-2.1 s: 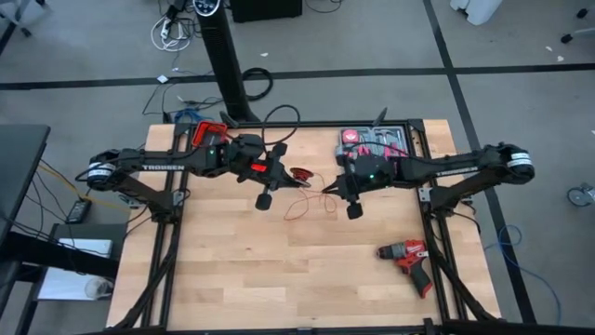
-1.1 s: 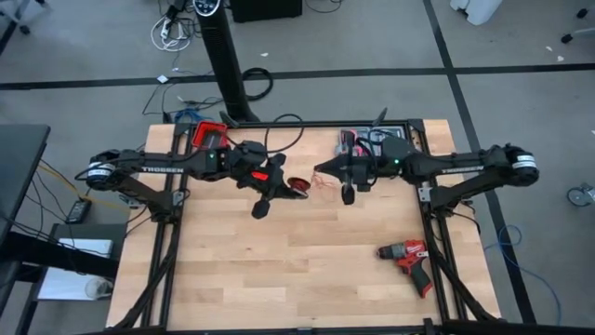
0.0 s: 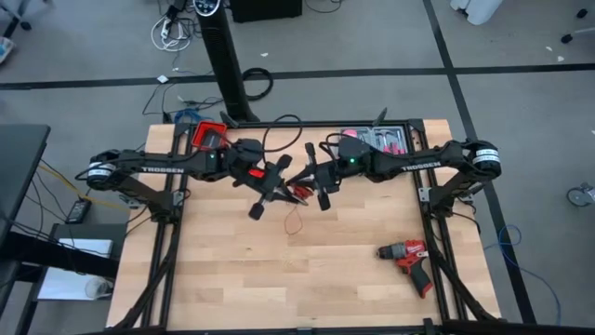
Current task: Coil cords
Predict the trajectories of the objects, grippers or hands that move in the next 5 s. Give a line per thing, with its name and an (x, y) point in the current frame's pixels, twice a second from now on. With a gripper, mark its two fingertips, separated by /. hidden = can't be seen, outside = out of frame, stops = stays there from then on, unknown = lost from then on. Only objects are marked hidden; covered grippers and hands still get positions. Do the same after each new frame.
red wire spool: (301, 192) (304, 178) (307, 179) (307, 175) (308, 171) (307, 165) (300, 164) (298, 177) (297, 190) (296, 200) (300, 201)
thin red wire: (293, 213) (295, 212) (303, 205) (308, 199) (308, 196) (309, 193) (315, 179) (316, 173) (317, 168) (316, 165) (311, 173)
robot's left gripper: (298, 203)/(297, 203) (305, 183)/(305, 184) (307, 184)/(307, 184) (310, 180)/(310, 181) (311, 177)/(311, 177) (310, 170)/(310, 170) (297, 165)/(297, 165) (290, 167)/(290, 167) (288, 187)/(288, 187) (292, 217)/(292, 217) (292, 224)/(292, 224)
robot's right gripper: (287, 184)/(287, 184) (295, 191)/(294, 188) (302, 184)/(302, 180) (303, 181)/(303, 179) (303, 180)/(303, 179) (314, 192)/(314, 192) (333, 185)/(333, 185) (343, 178)/(343, 178) (342, 161)/(342, 161) (320, 140)/(320, 140) (308, 161)/(308, 160)

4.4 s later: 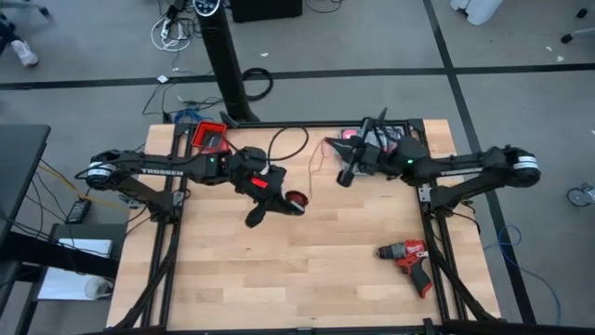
red wire spool: (296, 200) (299, 201) (302, 202) (304, 192) (305, 189) (307, 185) (308, 173) (308, 165) stops
thin red wire: (317, 163) (312, 171) (307, 180) (300, 183) (295, 186) stops
robot's left gripper: (291, 212)/(291, 212) (292, 224)/(291, 224) (298, 216)/(298, 216) (302, 208)/(302, 208) (305, 199)/(305, 200) (308, 195)/(308, 196) (311, 185)/(311, 186) (312, 178)/(312, 178) stops
robot's right gripper: (326, 138)/(326, 138) (307, 155)/(308, 155) (317, 189)/(317, 185) (305, 180)/(305, 176) (295, 169)/(296, 163) (294, 168)/(295, 161) (294, 167)/(296, 161) (294, 169)/(295, 163) stops

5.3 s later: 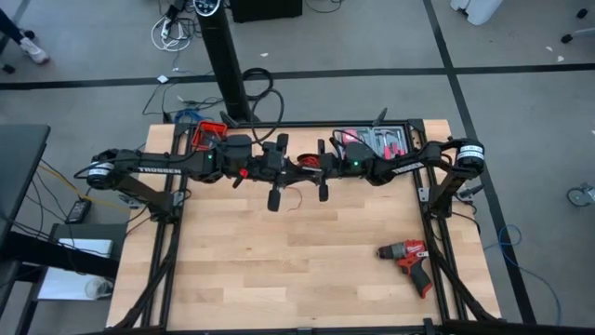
red wire spool: (310, 163) (310, 165) (310, 167) (309, 168) (307, 168) (300, 166) (296, 167) (300, 179) (305, 191) (307, 200) (309, 204)
thin red wire: (293, 189) (293, 189) (294, 190) (294, 190) (295, 189) (299, 185) (308, 185) (315, 193) (322, 201) (316, 200) (302, 204)
robot's left gripper: (313, 176)/(313, 177) (313, 180)/(313, 181) (312, 181)/(312, 181) (312, 181)/(312, 182) (310, 186)/(310, 186) (303, 172)/(303, 173) (292, 176)/(292, 176) (302, 193)/(302, 193) (303, 208)/(303, 208) (303, 209)/(303, 210) (305, 216)/(305, 216)
robot's right gripper: (294, 174)/(294, 168) (301, 173)/(301, 167) (298, 173)/(298, 168) (295, 173)/(296, 168) (296, 172)/(296, 171) (311, 174)/(311, 174) (328, 172)/(328, 172) (315, 182)/(315, 182) (324, 193)/(324, 193) (312, 185)/(312, 185) (298, 187)/(297, 187)

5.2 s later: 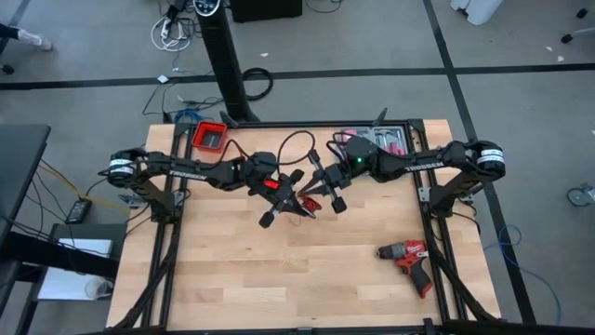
red wire spool: (311, 205) (312, 202) (313, 200) (314, 197) (314, 192) (315, 188) (316, 187) (315, 184) (313, 179) (311, 175) (304, 176)
thin red wire: (297, 207) (299, 210) (300, 211) (301, 211) (301, 211) (301, 210) (302, 210) (303, 209) (305, 207) (306, 206) (312, 201)
robot's left gripper: (306, 215)/(306, 215) (308, 213)/(308, 213) (311, 209)/(310, 209) (311, 207)/(311, 207) (313, 201)/(313, 201) (316, 196)/(316, 196) (316, 194)/(316, 194) (316, 193)/(316, 193) (317, 189)/(317, 190) (312, 185)/(312, 185) (303, 187)/(303, 187)
robot's right gripper: (298, 194)/(298, 193) (299, 191)/(299, 190) (303, 196)/(303, 195) (307, 197)/(306, 197) (312, 202)/(312, 200) (311, 196)/(310, 193) (305, 203)/(304, 197) (303, 201)/(302, 198) (305, 200)/(305, 200) (313, 206)/(313, 206) (316, 196)/(316, 196)

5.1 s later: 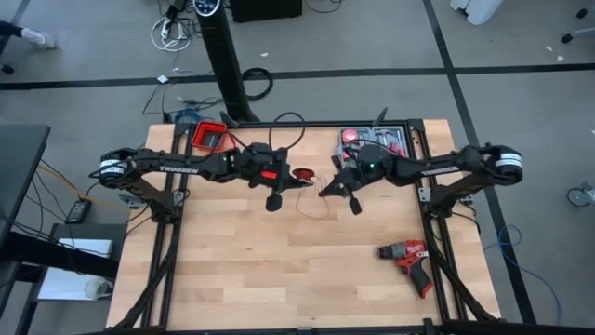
red wire spool: (303, 176) (300, 172) (301, 183) (303, 191) (304, 195) (306, 195) (310, 193) (311, 189) (312, 185) (312, 180) (313, 178)
thin red wire: (313, 200) (322, 198) (323, 189) (321, 188) (319, 195) (314, 203) (307, 210) (309, 206) (313, 200) (317, 193) (321, 195)
robot's left gripper: (302, 187)/(302, 187) (299, 180)/(299, 181) (299, 192)/(299, 192) (300, 205)/(299, 205) (300, 207)/(300, 208) (302, 207)/(302, 208) (307, 199)/(307, 200) (307, 198)/(307, 198) (310, 194)/(310, 194) (313, 188)/(313, 189) (314, 186)/(314, 186)
robot's right gripper: (319, 195)/(319, 195) (327, 190)/(327, 190) (327, 179)/(327, 179) (317, 172)/(317, 172) (300, 183)/(300, 183) (295, 193)/(295, 193) (301, 201)/(301, 201) (307, 203)/(306, 202) (310, 195)/(310, 194) (314, 189)/(313, 185) (318, 187)/(318, 184)

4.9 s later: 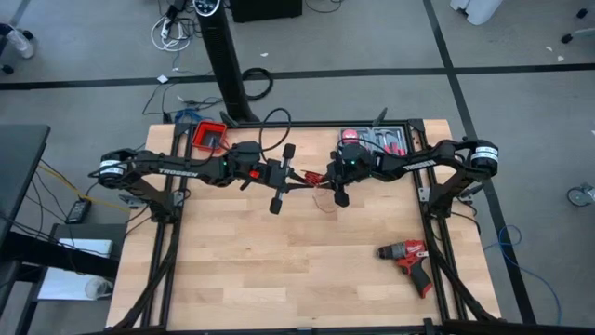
red wire spool: (313, 179) (312, 178) (312, 178) (312, 178) (312, 178) (312, 177) (312, 176) (311, 173) (304, 170) (296, 166) (290, 168)
thin red wire: (322, 197) (317, 187) (311, 200) (307, 198) (303, 196) (300, 195) (301, 195) (305, 194) (318, 196) (327, 195) (327, 195)
robot's left gripper: (314, 186)/(314, 187) (314, 185)/(314, 186) (314, 185)/(314, 186) (314, 185)/(314, 185) (314, 185)/(314, 186) (315, 184)/(314, 184) (315, 183)/(315, 183) (314, 185)/(314, 186) (306, 184)/(306, 184) (297, 174)/(297, 175) (291, 178)/(291, 178)
robot's right gripper: (317, 187)/(317, 184) (322, 186)/(322, 182) (313, 186)/(312, 182) (301, 190)/(300, 186) (292, 194)/(291, 191) (290, 189)/(290, 186) (287, 188)/(286, 186) (295, 196)/(295, 196) (318, 193)/(318, 193) (330, 191)/(330, 191) (329, 190)/(329, 190)

